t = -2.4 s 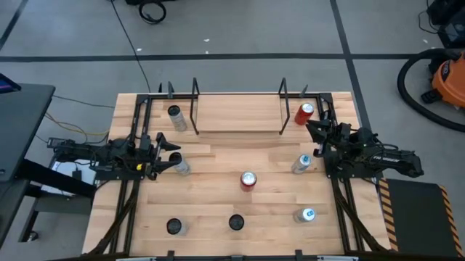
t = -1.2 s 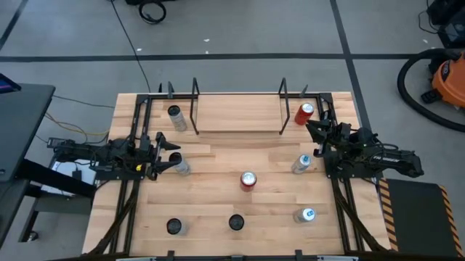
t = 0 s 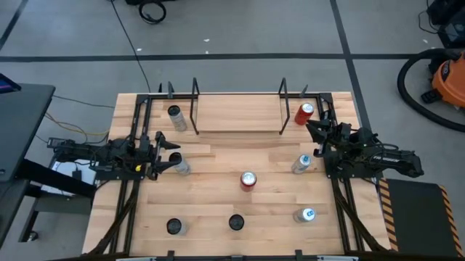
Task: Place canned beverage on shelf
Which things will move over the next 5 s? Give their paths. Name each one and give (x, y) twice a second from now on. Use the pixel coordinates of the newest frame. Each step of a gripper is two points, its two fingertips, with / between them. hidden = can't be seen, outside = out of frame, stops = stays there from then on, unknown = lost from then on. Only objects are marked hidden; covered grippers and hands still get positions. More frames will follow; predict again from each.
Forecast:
robot's left gripper: (180, 148)/(178, 163) (181, 148)/(178, 163) (180, 147)/(178, 163) (180, 147)/(178, 163) (180, 147)/(178, 163) (180, 147)/(178, 163) (180, 147)/(178, 163) (180, 147)/(178, 163) (180, 147)/(178, 163) (181, 147)/(179, 162) (177, 139)/(176, 154)
robot's right gripper: (306, 123)/(307, 119) (307, 123)/(307, 119) (306, 123)/(307, 119) (304, 121)/(308, 113) (305, 121)/(308, 113) (305, 124)/(308, 116) (304, 128)/(308, 113) (305, 127)/(310, 111) (308, 126)/(312, 110) (304, 125)/(307, 111) (308, 107)/(319, 97)

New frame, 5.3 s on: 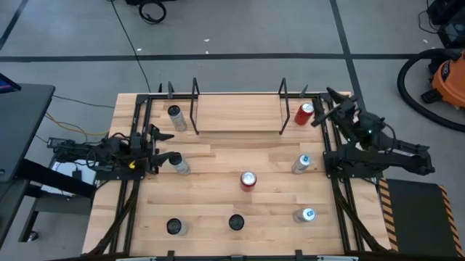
red soda can: (304, 114) (304, 114) (304, 114) (304, 113) (304, 112) (303, 108) (300, 90) (287, 69) (271, 83) (268, 90) (266, 95)
robot's left gripper: (174, 136)/(174, 151) (171, 127)/(173, 142) (172, 127)/(174, 142) (173, 128)/(174, 143) stops
robot's right gripper: (312, 95)/(327, 87) (303, 87)/(319, 81) (301, 101)/(316, 97) (301, 109)/(315, 104) (299, 112)/(312, 107) (300, 112)/(311, 107) (300, 88)/(313, 83) (285, 70)/(296, 65) (269, 84)/(279, 77) (266, 94)/(275, 86) (264, 96)/(273, 88)

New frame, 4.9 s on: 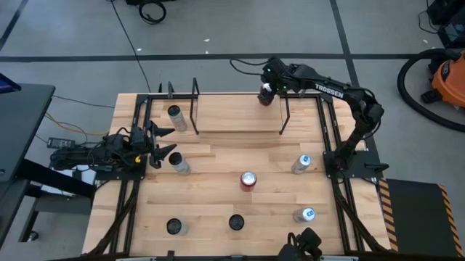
robot's left gripper: (175, 130)/(177, 144) (175, 130)/(177, 144) (175, 130)/(177, 144) (175, 130)/(177, 145) (175, 130)/(177, 144) (175, 130)/(176, 144) (175, 130)/(176, 144) (175, 130)/(176, 144) (174, 129)/(176, 144) (169, 121)/(174, 134) (169, 121)/(174, 133)

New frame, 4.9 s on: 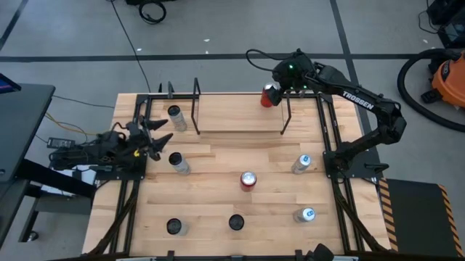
clear bottle with black cap: (177, 118) (177, 118) (177, 118) (177, 118) (177, 118) (176, 114) (175, 107) (173, 101) (183, 96) (201, 92) (211, 91)
robot's left gripper: (169, 121)/(174, 134) (171, 121)/(176, 134) (167, 108)/(177, 116) (171, 106)/(181, 114) (169, 103)/(180, 108) (172, 109)/(183, 115) (173, 110)/(182, 115) (172, 96)/(181, 102) (166, 68)/(176, 74) (202, 72)/(210, 80) (211, 82)/(219, 90)

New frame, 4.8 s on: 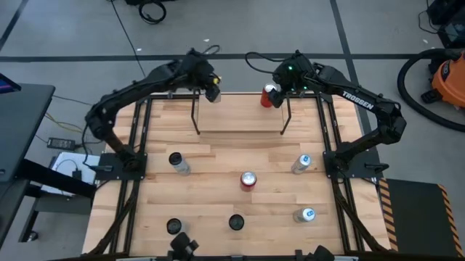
robot's left gripper: (210, 79)/(218, 87) (209, 84)/(217, 91) (208, 84)/(217, 91) (207, 84)/(216, 93) (206, 77)/(216, 85) (208, 81)/(217, 92) (200, 97)/(208, 109) (207, 110)/(213, 123) (214, 125)/(218, 140) stops
robot's right gripper: (267, 94)/(275, 83) (267, 95)/(276, 84) (268, 96)/(277, 85) (268, 96)/(277, 85) (268, 96)/(277, 85) (269, 116)/(274, 105) (290, 128)/(298, 116) (301, 144)/(307, 131) (301, 160)/(305, 148) (302, 163)/(306, 150) (302, 165)/(307, 151)

